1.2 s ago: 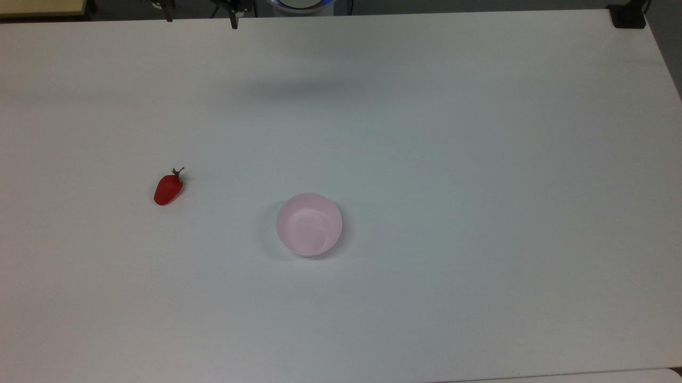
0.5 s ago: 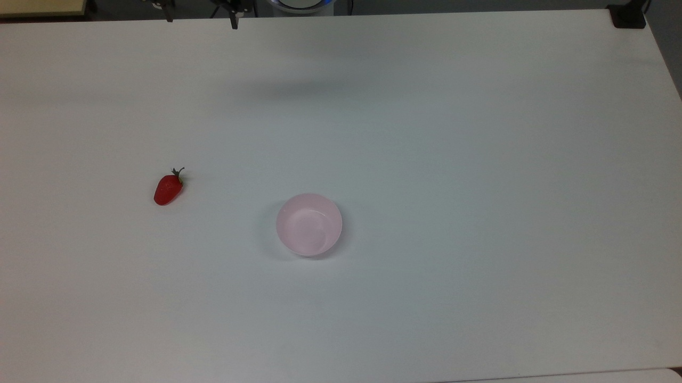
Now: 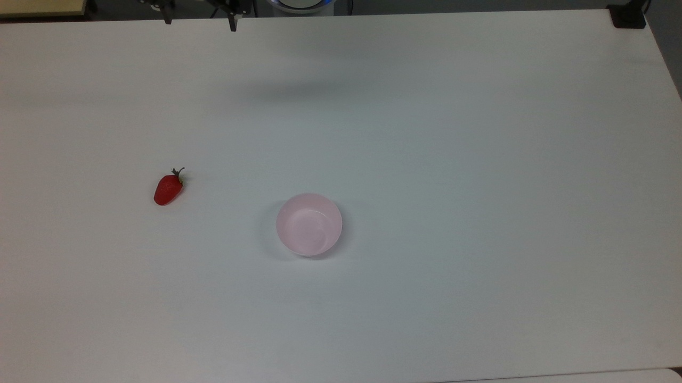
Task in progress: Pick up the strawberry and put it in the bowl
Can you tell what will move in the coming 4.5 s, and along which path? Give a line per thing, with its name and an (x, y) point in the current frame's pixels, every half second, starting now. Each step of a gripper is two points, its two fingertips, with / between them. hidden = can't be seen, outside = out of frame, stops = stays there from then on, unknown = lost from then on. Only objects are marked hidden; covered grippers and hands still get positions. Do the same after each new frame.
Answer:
red strawberry: (168, 188) (168, 188) (168, 188) (168, 188) (167, 191) (192, 192) (251, 196) (294, 214) (302, 231) (305, 236)
black robot gripper: (168, 23)/(233, 31) (151, 62)/(212, 77) (149, 130)/(197, 152) (156, 168)/(192, 189) (156, 184)/(181, 200) (181, 187)/(204, 199) (239, 193)/(264, 203) (276, 202)/(309, 214) (274, 179)/(323, 193) (273, 155)/(329, 168)

